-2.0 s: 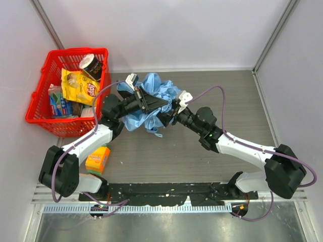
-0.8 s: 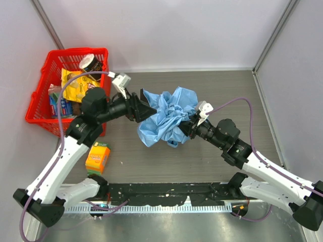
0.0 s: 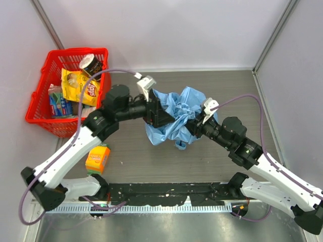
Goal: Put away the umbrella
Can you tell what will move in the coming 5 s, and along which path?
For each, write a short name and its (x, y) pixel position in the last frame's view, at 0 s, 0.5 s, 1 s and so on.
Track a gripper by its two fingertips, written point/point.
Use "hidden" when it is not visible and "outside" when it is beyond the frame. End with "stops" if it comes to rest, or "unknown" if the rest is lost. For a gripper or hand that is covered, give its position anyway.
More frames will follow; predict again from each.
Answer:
light blue folding umbrella: (179, 116) (184, 110) (200, 89) (217, 68) (193, 86) (188, 106) (187, 114) (180, 123) stops
robot's left gripper: (166, 111)/(175, 119) (162, 116)/(172, 127) (151, 102)/(166, 110) (132, 115)/(148, 121) (110, 122)/(124, 128) (106, 125)/(121, 129) (120, 130)/(134, 132) (148, 141)/(159, 136) (149, 137)/(155, 122) (151, 131)/(157, 117) (155, 128)/(161, 115)
robot's right gripper: (182, 120)/(184, 118) (183, 112)/(186, 110) (190, 107)/(193, 106) (195, 75)/(198, 73) (183, 98)/(183, 96) (175, 124)/(175, 122) (172, 128)/(173, 126) (164, 131)/(165, 131) (162, 134)/(163, 133) stops

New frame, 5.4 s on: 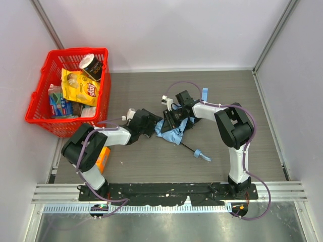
light blue folding umbrella: (179, 125) (179, 125) (180, 126) (181, 126) (181, 127) (182, 127) (182, 129) (182, 129) (182, 130) (182, 131) (184, 132)
robot's left gripper: (156, 129)/(162, 118) (157, 129)/(163, 117) (159, 131)/(162, 121) (159, 135)/(164, 121) (163, 133)/(167, 120) (165, 129)/(166, 126) (163, 131)/(165, 127) (162, 133)/(164, 129) (161, 135)/(164, 131) (161, 137)/(164, 133) (160, 138)/(163, 134)
robot's right gripper: (162, 133)/(163, 132) (162, 133)/(163, 132) (163, 134)/(164, 133) (163, 134)/(165, 133) (164, 135)/(165, 133) (164, 135)/(166, 133) (166, 136)/(173, 131) (181, 110)/(189, 109) (185, 124)/(186, 124) (174, 119)/(187, 112) (162, 143)/(169, 130)

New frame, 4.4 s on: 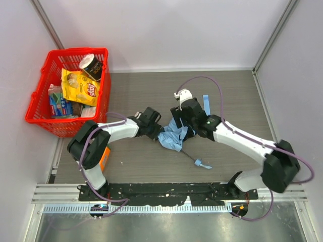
robot's left gripper: (161, 136)/(164, 132) (160, 138)/(163, 134) (160, 138)/(163, 134) (159, 139)/(162, 134) (157, 137)/(160, 133) (147, 135)/(156, 123) (155, 133)/(161, 122) (162, 134)/(168, 121) (164, 133)/(170, 121) (166, 128)/(168, 124) (165, 132)/(168, 127)
robot's right gripper: (178, 119)/(191, 112) (162, 142)/(169, 130) (160, 146)/(167, 134) (164, 142)/(169, 135) (163, 140)/(166, 137) (164, 139)/(166, 137) (164, 137)/(166, 136) (164, 136)/(166, 136) (165, 135)/(166, 135) (164, 134)/(166, 134) (165, 137)/(172, 134)

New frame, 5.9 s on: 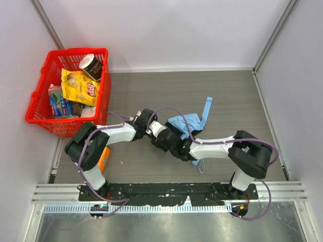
robot's left gripper: (163, 136)/(167, 130) (162, 135)/(165, 129) (161, 135)/(164, 129) (158, 135)/(166, 123) (156, 132)/(163, 120) (159, 134)/(167, 122) (161, 132)/(170, 121) (164, 128)/(167, 124) (165, 128)/(167, 125) (166, 131)/(168, 127) (164, 132)/(166, 129)
robot's right gripper: (164, 140)/(173, 129) (166, 137)/(172, 132) (165, 138)/(170, 132) (165, 139)/(171, 134) (168, 137)/(174, 133) (165, 135)/(168, 133) (164, 135)/(166, 134) (164, 135)/(166, 134) (162, 134)/(169, 132) (165, 140)/(174, 131) (162, 138)/(172, 130)

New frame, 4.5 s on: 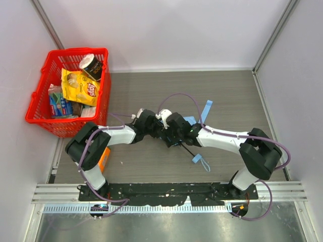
robot's left gripper: (166, 131)/(168, 128) (164, 132)/(166, 129) (162, 134)/(164, 131) (156, 138)/(164, 125) (159, 134)/(167, 122) (163, 131)/(166, 126) stops
robot's right gripper: (165, 140)/(174, 131) (161, 140)/(172, 131) (166, 139)/(169, 136) (165, 138)/(169, 134) (163, 138)/(166, 135) (162, 137)/(165, 136) (165, 136)/(172, 135) (191, 125)/(199, 130) (192, 131)/(196, 136) (192, 128)/(192, 128) (187, 105)/(187, 105)

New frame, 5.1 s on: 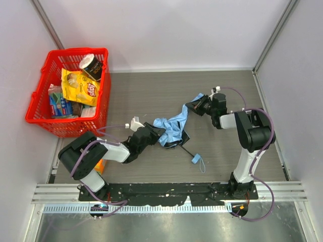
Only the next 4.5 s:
light blue folding umbrella: (174, 132) (174, 132) (174, 132) (173, 132) (173, 132) (170, 130) (168, 128) stops
robot's left gripper: (162, 132)/(164, 129) (162, 133)/(164, 130) (162, 134)/(164, 130) (162, 135)/(164, 131) (162, 135)/(165, 131) (157, 132)/(159, 129) (154, 129)/(156, 125) (152, 132)/(159, 120) (151, 134)/(158, 122) (156, 132)/(163, 121)
robot's right gripper: (187, 105)/(187, 105) (187, 111)/(188, 112) (187, 117)/(197, 118) (167, 136)/(175, 128) (164, 144)/(172, 134) (160, 137)/(167, 131) (159, 133)/(161, 131) stops

